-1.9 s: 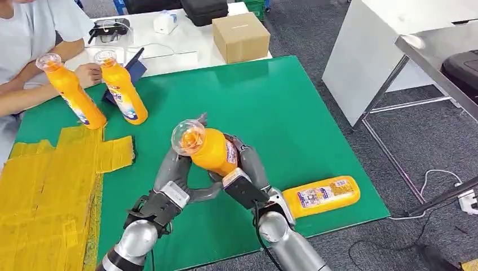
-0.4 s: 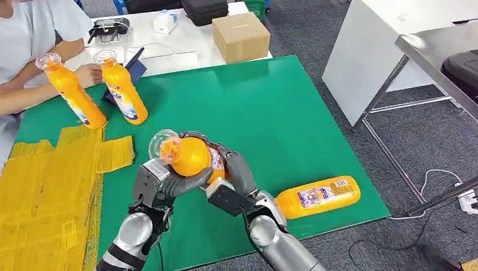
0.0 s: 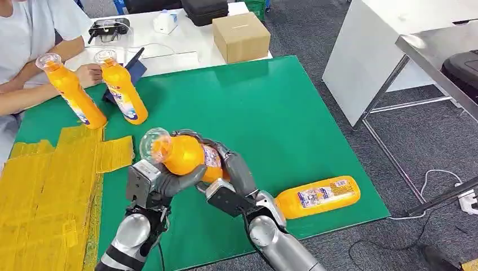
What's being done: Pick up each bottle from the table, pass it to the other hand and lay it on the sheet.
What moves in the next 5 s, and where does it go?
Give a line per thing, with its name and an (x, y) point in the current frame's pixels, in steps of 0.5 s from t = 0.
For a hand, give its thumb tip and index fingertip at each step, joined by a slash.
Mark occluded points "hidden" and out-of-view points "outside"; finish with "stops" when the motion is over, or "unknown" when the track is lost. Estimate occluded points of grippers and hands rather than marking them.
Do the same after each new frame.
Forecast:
orange detergent bottle: (188, 156) (111, 127) (84, 115) (94, 138) (99, 144) (119, 140) (122, 141) (119, 145) stops
left robot hand: (205, 166)/(196, 135) (127, 153)/(120, 106) (119, 129)/(114, 97) (119, 152)/(125, 126) (119, 156)/(127, 130) (131, 154)/(137, 124) (139, 153)/(141, 118) (156, 148)/(147, 96) (157, 157)/(141, 103) (159, 166)/(135, 109) (160, 168)/(138, 112)
right robot hand: (199, 184)/(205, 140) (223, 173)/(260, 109) (235, 172)/(288, 100) (233, 174)/(290, 100) (232, 173)/(289, 99) (230, 174)/(284, 100) (230, 175)/(279, 103) (232, 187)/(275, 118) (239, 208)/(260, 146) (245, 228)/(244, 174) (286, 233)/(286, 186)
human hand on the left: (98, 67)/(103, 73) (70, 45)/(78, 49) (60, 46)/(69, 54) (61, 49)/(70, 56) (67, 46)/(76, 55) (68, 46)/(76, 55) (67, 47)/(75, 55) (59, 49)/(68, 58) (55, 51)/(64, 58) (51, 52)/(60, 58) (61, 66)/(69, 74)
human hand on the right: (10, 84)/(3, 91) (15, 94)/(9, 105) (15, 88)/(6, 96) stops

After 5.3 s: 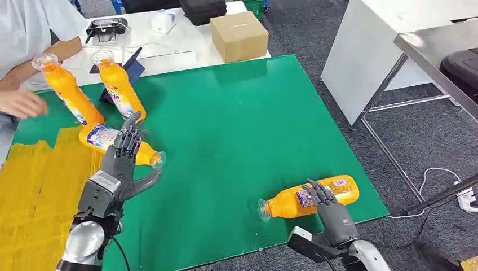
orange detergent bottle: (119, 145) (119, 145) (79, 120) (39, 94) (50, 93) (51, 93) (51, 93) (52, 94) (52, 95) (51, 96) (49, 98)
orange detergent bottle: (314, 198) (321, 195) (328, 193) (335, 191) stops
right robot hand: (302, 228)/(302, 186) (312, 217)/(313, 185) (315, 215)/(319, 178) (317, 213)/(326, 171) (318, 211)/(326, 168) (321, 210)/(327, 168) (327, 210)/(332, 169) (335, 210)/(341, 170) (342, 210)/(350, 172) (343, 209)/(350, 170) (340, 207)/(344, 167)
human hand on the left: (42, 100)/(47, 112) (111, 128)/(107, 153) (77, 119)/(80, 133) (43, 110)/(52, 113) (69, 81)/(76, 86) (86, 67)/(95, 72) (89, 69)/(97, 75) (89, 69)/(96, 74) (88, 70)/(95, 74) stops

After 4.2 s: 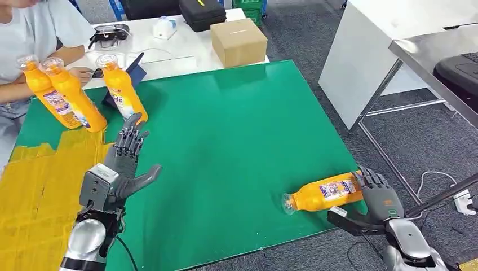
orange detergent bottle: (334, 191) (332, 190) (330, 189) (328, 188) (326, 185) (297, 188) (289, 173) (288, 154) (277, 141) (231, 148) (210, 155)
left robot hand: (160, 165)/(140, 113) (162, 165)/(143, 113) (163, 164)/(145, 113) (167, 163)/(150, 113) (169, 163)/(153, 114) (173, 167)/(157, 117) (187, 173)/(173, 120) (203, 180)/(193, 124) (217, 183)/(208, 125) (218, 175)/(206, 116) (223, 174)/(210, 118)
right robot hand: (345, 210)/(353, 172) (342, 208)/(347, 169) (339, 206)/(341, 166) (338, 202)/(338, 166) (338, 199)/(338, 168) (318, 204)/(314, 170) (298, 191)/(303, 163) (279, 174)/(297, 154) (255, 162)/(284, 147) (221, 175)/(246, 151) (207, 188)/(226, 155)

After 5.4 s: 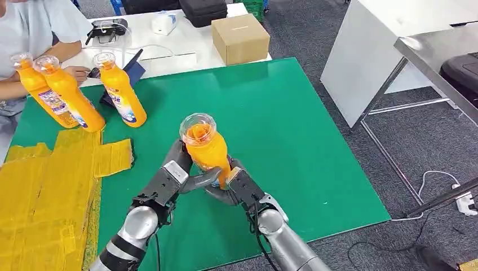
orange detergent bottle: (208, 152) (208, 153) (184, 135) (131, 124) (99, 139) (87, 152) (86, 152) (85, 146) (85, 140) stops
left robot hand: (221, 170)/(203, 133) (220, 169)/(203, 134) (193, 152)/(186, 114) (151, 136)/(151, 101) (121, 147)/(122, 117) (108, 158)/(109, 131) (116, 164)/(108, 134) (131, 169)/(108, 133) (147, 174)/(108, 133) (155, 183)/(121, 138) (160, 194)/(137, 145)
right robot hand: (205, 187)/(226, 156) (204, 187)/(226, 158) (210, 185)/(232, 133) (239, 172)/(278, 110) (252, 162)/(300, 97) (255, 158)/(304, 93) (258, 166)/(306, 102) (261, 178)/(309, 117) (264, 191)/(312, 132) (272, 192)/(319, 136) (281, 190)/(328, 137)

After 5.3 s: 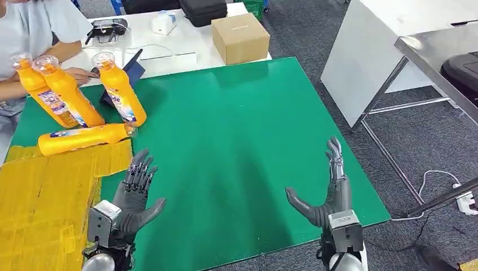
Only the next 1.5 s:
orange detergent bottle: (84, 139) (85, 139) (85, 139) (64, 143)
right robot hand: (287, 189)/(333, 138) (290, 182)/(337, 132) (288, 176)/(335, 127) (273, 178)/(316, 125)
human hand on the left: (89, 71)/(98, 75) (54, 87)/(63, 95) (67, 137)/(73, 156) (45, 133)/(48, 157)

